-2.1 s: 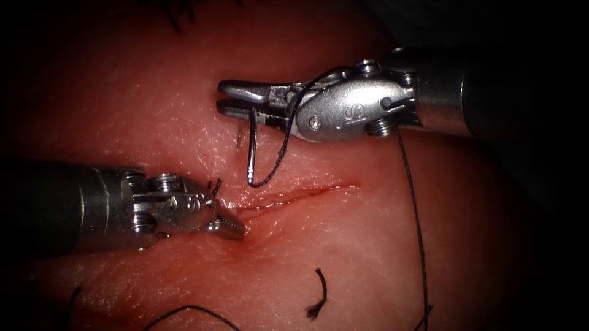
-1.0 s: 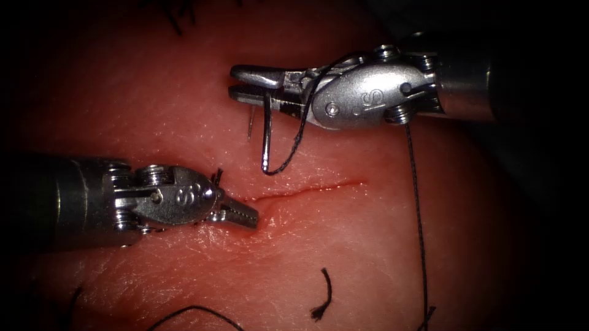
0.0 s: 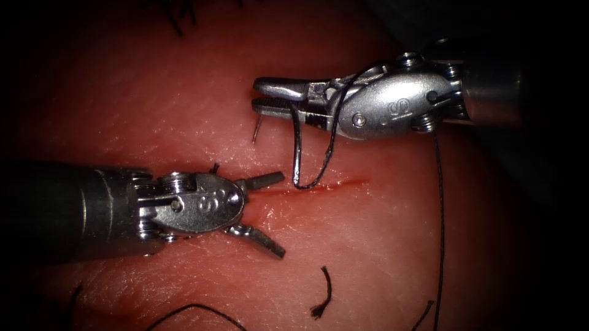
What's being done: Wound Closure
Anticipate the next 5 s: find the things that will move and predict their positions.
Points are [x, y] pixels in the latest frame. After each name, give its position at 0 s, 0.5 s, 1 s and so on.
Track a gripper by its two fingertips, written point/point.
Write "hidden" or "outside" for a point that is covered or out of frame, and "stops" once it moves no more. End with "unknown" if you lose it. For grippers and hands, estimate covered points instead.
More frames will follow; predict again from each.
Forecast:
curved suture needle: [291, 141] [305, 142] [299, 141] [302, 153] [310, 165] [317, 170] [311, 170] [298, 177] [290, 182] [281, 187] [275, 191]
black suture thread: [405, 154] [416, 155] [411, 154] [420, 163] [430, 171] [436, 175] [431, 174] [423, 179] [416, 183] [409, 186] [404, 189]
left gripper: [283, 176]/[283, 254] [295, 220]/[294, 231] [296, 234]/[295, 245] [287, 231]/[286, 242] [285, 229]/[284, 240] [285, 229]/[284, 240] [282, 229]/[281, 241] [279, 227]/[279, 239] [277, 219]/[277, 231] [275, 212]/[274, 224] [274, 207]/[273, 219]
right gripper: [255, 85]/[253, 105] [266, 86]/[264, 107] [263, 80]/[262, 100] [266, 93]/[265, 113] [275, 106]/[273, 125] [282, 112]/[280, 131] [277, 111]/[275, 130] [265, 122]/[264, 140] [258, 132]/[257, 150] [252, 142]/[250, 160] [247, 149]/[244, 167]

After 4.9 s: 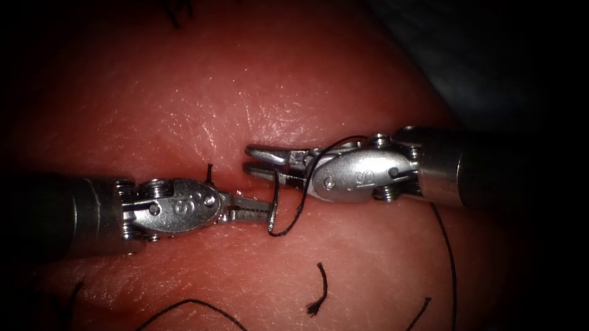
curved suture needle: [274, 191] [277, 188] [280, 184] [280, 156] [277, 135] [262, 141] [251, 154] [245, 177] [253, 176] [264, 169] [265, 167]
black suture thread: [403, 189] [408, 186] [412, 183] [410, 170] [407, 158] [401, 151] [395, 149] [390, 154] [399, 152] [408, 150] [415, 146]
left gripper: [273, 206]/[272, 218] [276, 212]/[275, 223] [279, 219]/[278, 228] [278, 222]/[278, 232] [277, 225]/[277, 236] [275, 228]/[274, 238] [273, 230]/[272, 240] stops
right gripper: [247, 150]/[244, 167] [248, 145]/[246, 163] [250, 140]/[248, 159] [250, 118]/[248, 138] [246, 99]/[245, 119] [231, 94]/[229, 111] [221, 105]/[218, 119] [220, 142]/[216, 153] [215, 125]/[213, 138] [224, 90]/[219, 139] [239, 83]/[234, 127]

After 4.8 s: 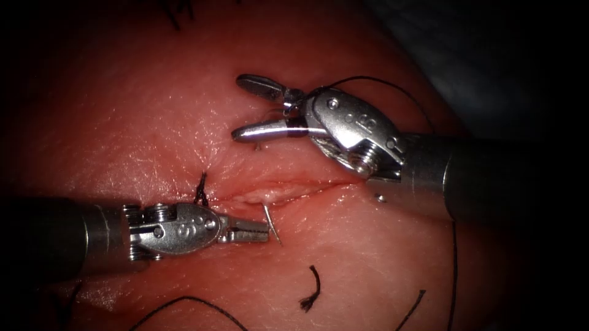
curved suture needle: [264, 167] [266, 167] [265, 169] [268, 204] [263, 222] [266, 198] [269, 193] [271, 192] [271, 189] [269, 181] [262, 162]
black suture thread: [415, 146] [415, 145] [417, 151] [410, 171] [409, 177] [410, 171] [411, 169] [413, 166] [410, 169] [406, 167] [399, 172]
left gripper: [269, 227]/[268, 238] [269, 228]/[268, 239] [269, 230]/[268, 241] [268, 234]/[268, 245] [264, 234]/[263, 246] [253, 217]/[252, 245] [259, 213]/[252, 264] [276, 218]/[271, 273] [299, 226]/[297, 258] [307, 214]/[306, 234] [296, 182]/[293, 199]
right gripper: [237, 80]/[232, 135] [241, 88]/[237, 115] [251, 100]/[246, 116] [238, 136]/[233, 149] [232, 154]/[226, 166] [263, 136]/[252, 173] [280, 126]/[269, 170] [313, 146]/[304, 190] [333, 206]/[328, 226] [328, 227]/[324, 235] [316, 222]/[313, 230]

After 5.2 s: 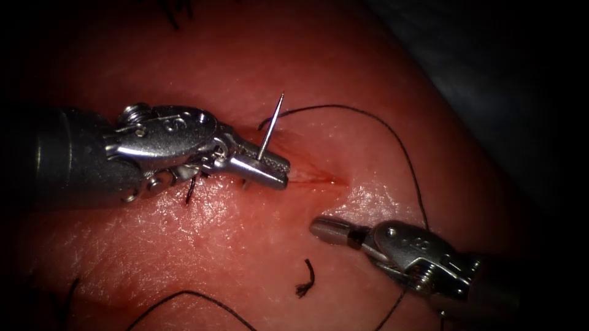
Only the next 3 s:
curved suture needle: [260, 153] [249, 131] [239, 67] hidden hidden hidden [235, 37]
black suture thread: [395, 176] [365, 194] [354, 193] [333, 166] [327, 158] stops
left gripper: [289, 167]/[285, 183] [281, 145]/[270, 158] [280, 91]/[270, 115] [276, 16]/[270, 22] [276, 25]/[270, 35] [277, 56]/[271, 76] [277, 74]/[271, 101]
right gripper: [313, 222]/[310, 229] [308, 219]/[305, 227] [303, 218]/[300, 225] stops

